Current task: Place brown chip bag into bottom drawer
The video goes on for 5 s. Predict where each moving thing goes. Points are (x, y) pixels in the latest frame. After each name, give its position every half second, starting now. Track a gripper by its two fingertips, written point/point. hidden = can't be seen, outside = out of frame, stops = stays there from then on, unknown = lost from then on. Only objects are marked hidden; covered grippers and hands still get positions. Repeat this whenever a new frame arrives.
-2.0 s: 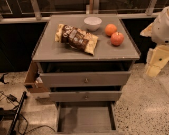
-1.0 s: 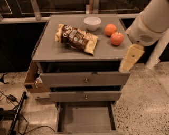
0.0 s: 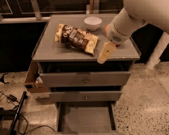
brown chip bag: (76, 39) (76, 39) (76, 39) (76, 39) (76, 39) (76, 39) (76, 39) (76, 39) (76, 38) (77, 38) (81, 42)
robot gripper: (100, 62)/(111, 27) (98, 62)/(109, 28) (92, 57)/(105, 28) (86, 53)/(99, 27) (81, 51)/(93, 27) (75, 48)/(88, 26) (71, 47)/(83, 27) (71, 47)/(81, 30) (72, 44)/(78, 35) (76, 44)/(79, 38) (81, 47)/(85, 41)

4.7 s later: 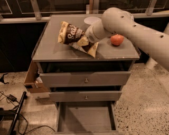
brown chip bag: (78, 39) (83, 44) (86, 50) (88, 55) (90, 61) (93, 85) (95, 94) (95, 99) (95, 106) (94, 111) (93, 116)
robot gripper: (78, 44)/(81, 38) (83, 49)/(86, 43) (87, 54)/(89, 48) (88, 60)/(91, 54) (90, 66)/(92, 60) (93, 91)/(95, 84) (95, 99)/(96, 93) (96, 105)/(97, 99) (95, 112)/(97, 107) (95, 117)/(96, 111) (94, 122)/(95, 116)

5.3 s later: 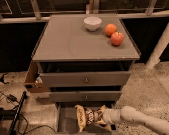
brown chip bag: (93, 117) (91, 118) (90, 119) (89, 119) (86, 118) (84, 116) (83, 115) stops
robot gripper: (95, 122)/(95, 117) (93, 123)/(93, 117) (92, 123)/(92, 118) (91, 123)/(91, 118) (88, 122)/(89, 117) (87, 121)/(87, 115) (85, 119)/(86, 114) (85, 119)/(86, 114) (84, 119)/(85, 114) (85, 122)/(86, 109) (85, 126)/(87, 104)

